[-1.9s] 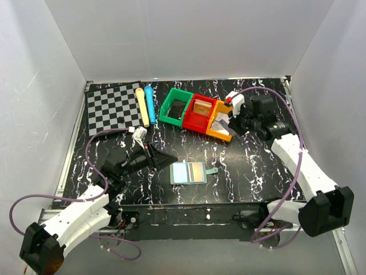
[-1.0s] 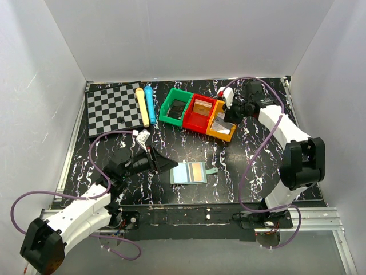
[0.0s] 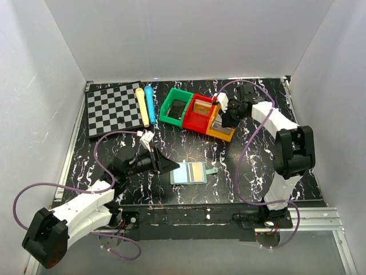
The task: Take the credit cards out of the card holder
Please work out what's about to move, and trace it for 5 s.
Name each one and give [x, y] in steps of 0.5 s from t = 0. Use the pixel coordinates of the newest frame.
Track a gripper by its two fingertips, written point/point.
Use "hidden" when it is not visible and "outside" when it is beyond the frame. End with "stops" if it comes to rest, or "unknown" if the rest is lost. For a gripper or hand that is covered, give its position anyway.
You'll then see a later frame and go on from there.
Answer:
robot's right gripper: [222, 126]/[222, 126] [221, 130]/[221, 130] [223, 129]/[223, 129] [224, 126]/[224, 126] [224, 123]/[224, 123] [224, 122]/[224, 122] [221, 126]/[221, 126] [223, 125]/[223, 125] [224, 123]/[224, 123] [225, 124]/[226, 123] [223, 128]/[228, 118]

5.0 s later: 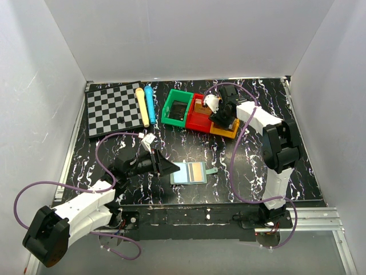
robot's left gripper: [177, 167]/[180, 168] [177, 167]/[180, 168] [177, 167]/[180, 168] [175, 168]/[180, 168] [170, 164]/[176, 164] [172, 170]/[176, 169] [175, 172]/[179, 171] [176, 172]/[180, 171] [176, 172]/[184, 171] [169, 171]/[183, 168] [184, 171]/[193, 170]
robot's right gripper: [223, 127]/[228, 118] [224, 123]/[230, 114] [225, 118]/[233, 109] [216, 97]/[232, 87] [209, 138]/[229, 131] [214, 166]/[225, 166] [210, 169]/[218, 170] [212, 171]/[219, 171] [214, 172]/[214, 172] [213, 169]/[213, 169] [210, 170]/[210, 170]

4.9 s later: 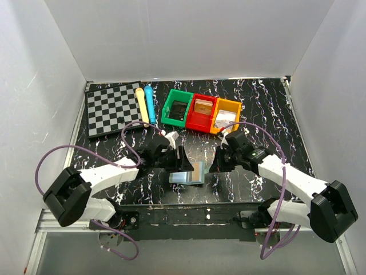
robot's left gripper: [184, 170]/[193, 169] [185, 172]/[196, 171] [188, 171]/[199, 171] [188, 171]/[199, 171] [185, 171]/[195, 172] [185, 169]/[199, 170] stops

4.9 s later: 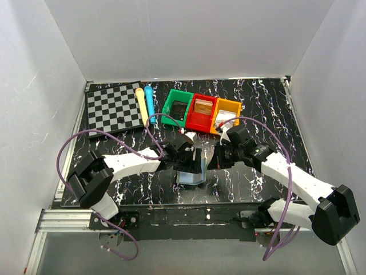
robot's left gripper: [188, 169]/[201, 171] [186, 170]/[197, 171] [180, 173]/[195, 177] [186, 173]/[200, 181] [184, 170]/[198, 178] [185, 173]/[199, 181] [184, 173]/[198, 181] [182, 172]/[197, 180] [180, 172]/[195, 179] [178, 172]/[193, 179] [174, 172]/[190, 177]

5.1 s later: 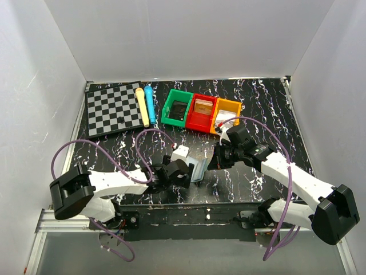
robot's left gripper: [173, 171]/[189, 177] [174, 164]/[188, 166] [183, 168]/[196, 170] [181, 168]/[195, 170] [180, 168]/[194, 170] [178, 166]/[192, 168] [178, 167]/[193, 168] [180, 168]/[193, 170] [184, 169]/[197, 171] [191, 171]/[203, 174] [185, 161]/[198, 163]
robot's right gripper: [208, 168]/[208, 168] [208, 168]/[208, 168] [208, 169]/[208, 169] [211, 173]/[211, 173] [214, 174]/[214, 174] stops

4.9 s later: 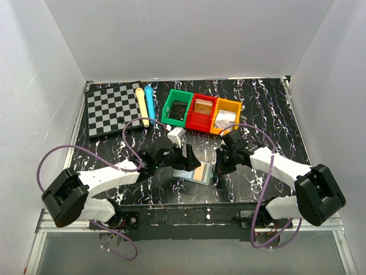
pale green card holder: [194, 171] [194, 171] [194, 171] [197, 170] [200, 171] stops
robot's left gripper: [187, 160]/[200, 163] [180, 165]/[194, 167] [179, 169]/[193, 170] [184, 168]/[196, 170] [188, 170]/[200, 172] [192, 172]/[204, 176] [198, 174]/[209, 178] [201, 176]/[212, 181] [205, 177]/[216, 182] [209, 177]/[220, 183] [214, 179]/[224, 186]

